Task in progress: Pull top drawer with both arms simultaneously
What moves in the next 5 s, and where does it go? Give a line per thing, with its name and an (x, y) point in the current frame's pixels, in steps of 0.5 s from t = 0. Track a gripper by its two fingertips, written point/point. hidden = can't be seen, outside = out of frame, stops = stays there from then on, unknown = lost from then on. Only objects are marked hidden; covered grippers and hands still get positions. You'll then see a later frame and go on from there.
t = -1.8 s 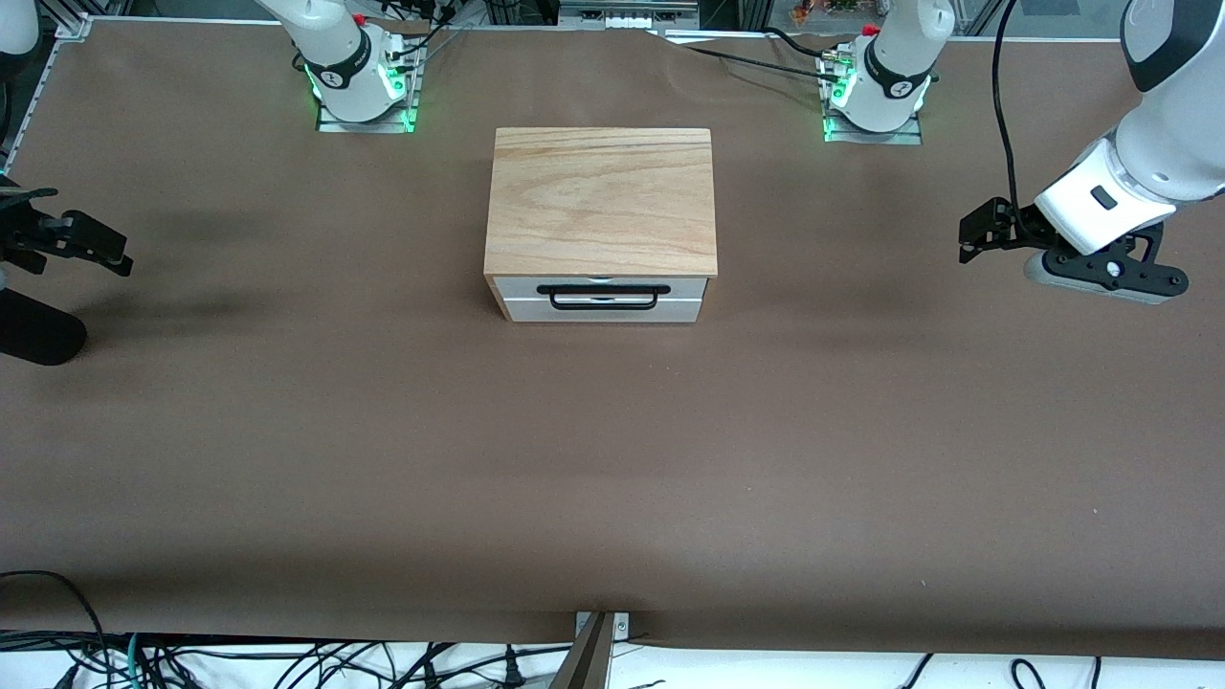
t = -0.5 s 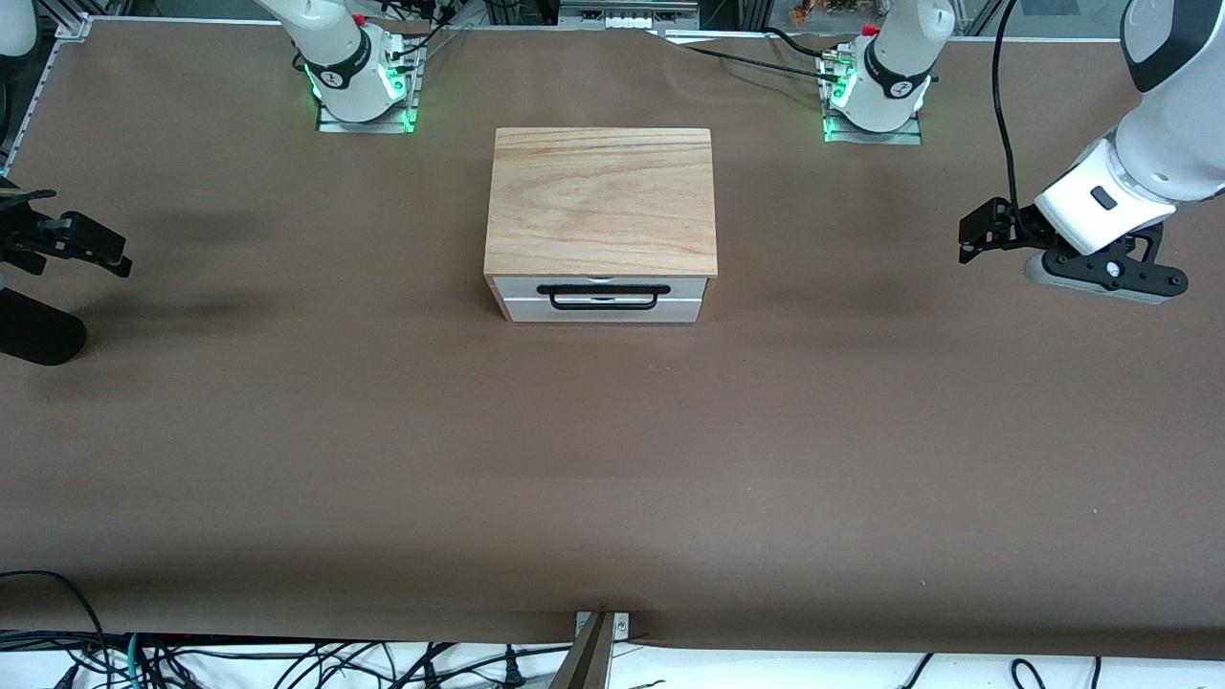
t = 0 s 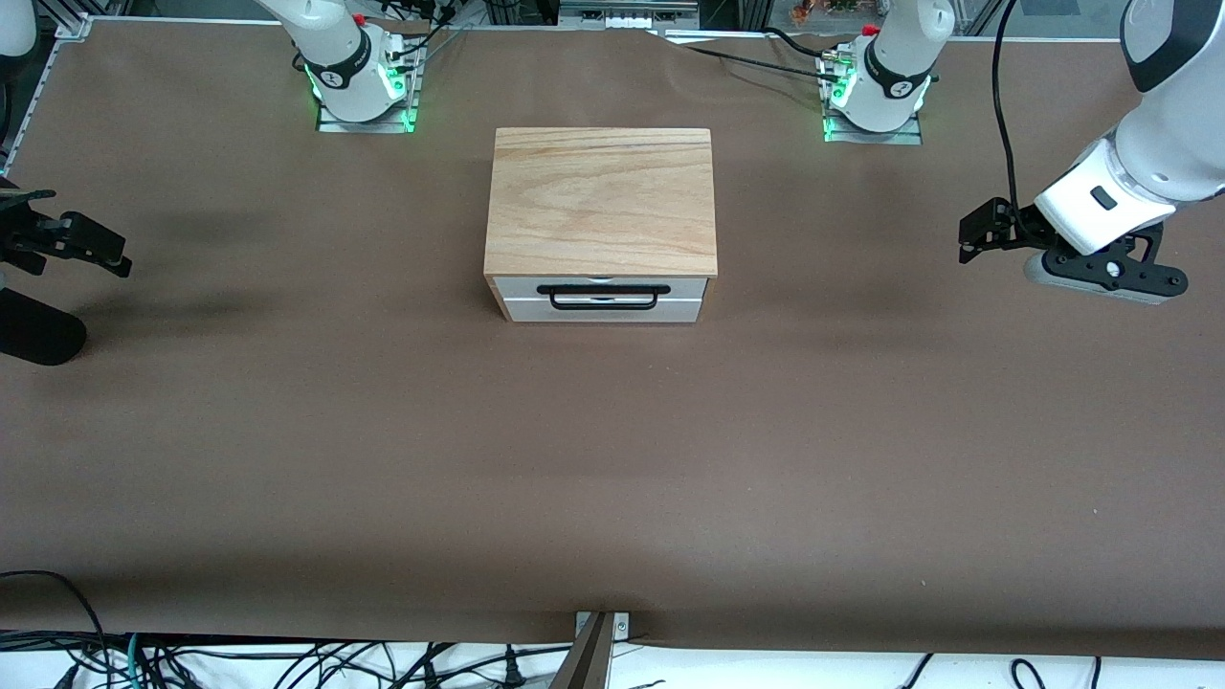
robot's left gripper: (964, 255)/(1037, 269) (963, 255)/(1036, 269) (958, 254)/(1031, 269) (954, 253)/(1027, 269) (953, 254)/(1026, 269) (947, 254)/(1019, 270) (848, 253)/(904, 274) (710, 286)/(747, 303) (654, 308)/(670, 331) (639, 309)/(644, 327) (634, 303)/(637, 313)
robot's right gripper: (45, 268)/(124, 270) (45, 268)/(123, 270) (45, 268)/(123, 270) (48, 268)/(125, 270) (48, 268)/(125, 271) (82, 283)/(153, 284) (216, 317)/(267, 313) (334, 342)/(355, 344) (420, 355)/(425, 346) (498, 344)/(498, 325) (546, 338)/(542, 314)

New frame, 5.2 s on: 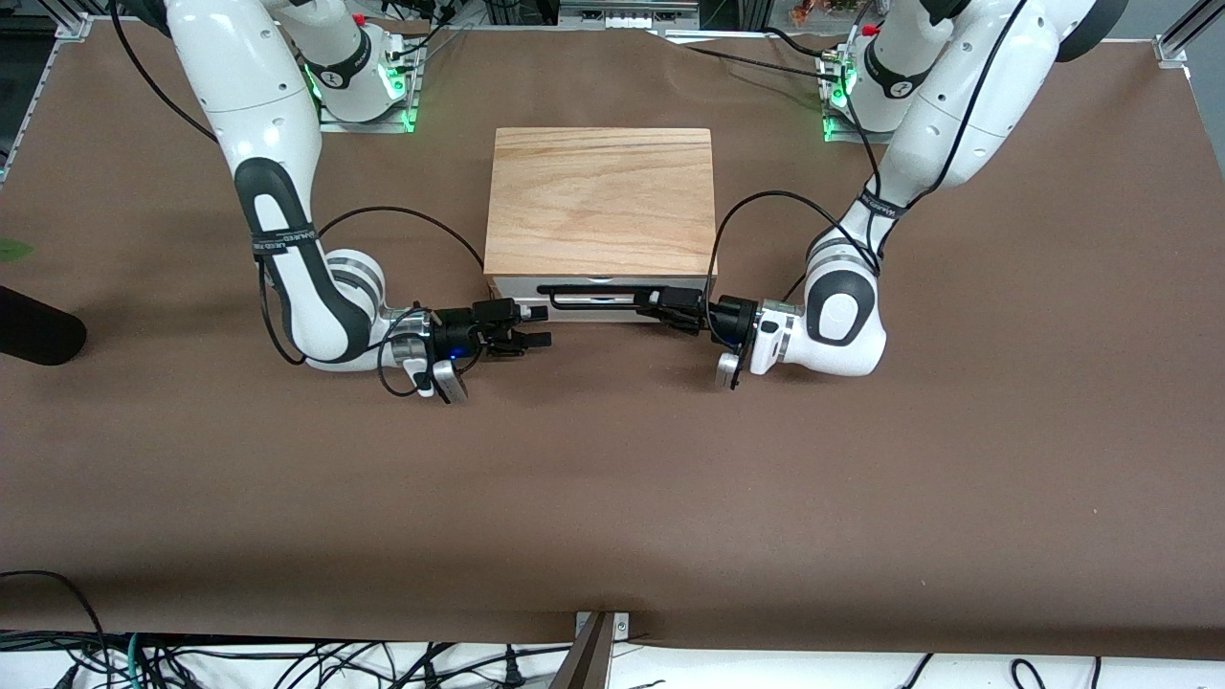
white-fronted wooden drawer with black handle: (601, 218) (601, 218) (601, 218) (601, 218) (601, 218) (601, 220) (601, 222) (601, 234) (601, 253) (599, 271) (599, 280)
robot's left gripper: (635, 295)/(638, 305) (636, 295)/(636, 298) (636, 295)/(636, 298) (636, 295)/(636, 298) (635, 295)/(636, 298) (635, 294)/(636, 298) (633, 300)/(634, 302) (631, 313)/(632, 315) (628, 334)/(629, 335) (625, 351)/(626, 352) (625, 363)/(625, 363)
robot's right gripper: (553, 336)/(550, 311) (560, 321)/(557, 297) (574, 309)/(572, 291) (573, 301)/(572, 294) (563, 300)/(561, 292) (563, 299)/(562, 294) (562, 304)/(561, 299) (564, 321)/(563, 316) (562, 341)/(561, 337) (560, 358)/(558, 354) (560, 370)/(558, 366)

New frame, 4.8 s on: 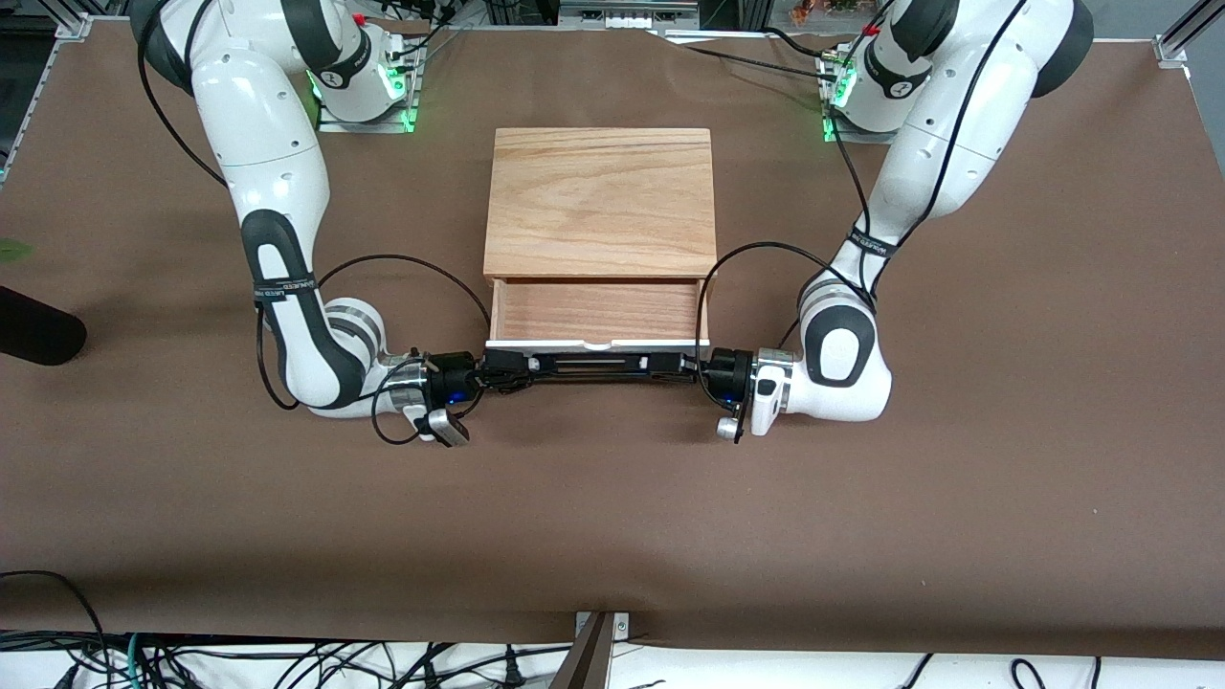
robot's left gripper: (625, 360)/(625, 361) (623, 364)/(624, 365) (614, 352)/(622, 361) (614, 344)/(623, 359) (615, 342)/(623, 361) (617, 342)/(624, 362) (619, 341)/(624, 363) (625, 350)/(630, 373) (628, 355)/(634, 376) (638, 368)/(646, 384) (694, 376)/(715, 401)
robot's right gripper: (560, 368)/(558, 364) (559, 372)/(558, 368) (560, 373)/(557, 367) (554, 381)/(546, 361) (537, 414)/(534, 396) (521, 432)/(518, 415) (514, 437)/(512, 420) (496, 443)/(497, 424) (472, 448)/(480, 427) (427, 451)/(446, 432) (389, 439)/(419, 431)

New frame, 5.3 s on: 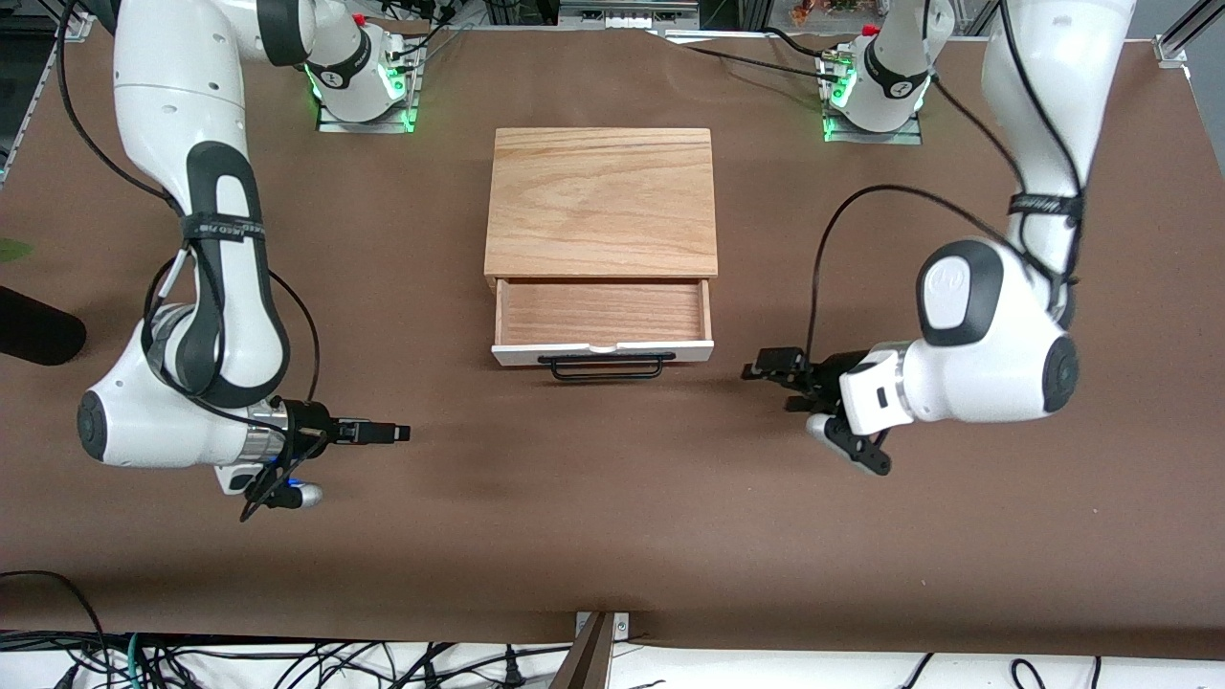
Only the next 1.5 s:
robot's left gripper: (744, 371)/(783, 400) (867, 334)/(925, 369) (974, 277)/(1050, 302) (969, 261)/(1045, 276)
robot's right gripper: (369, 431)/(407, 433) (263, 415)/(321, 418) (76, 355)/(148, 363) (62, 284)/(131, 301)

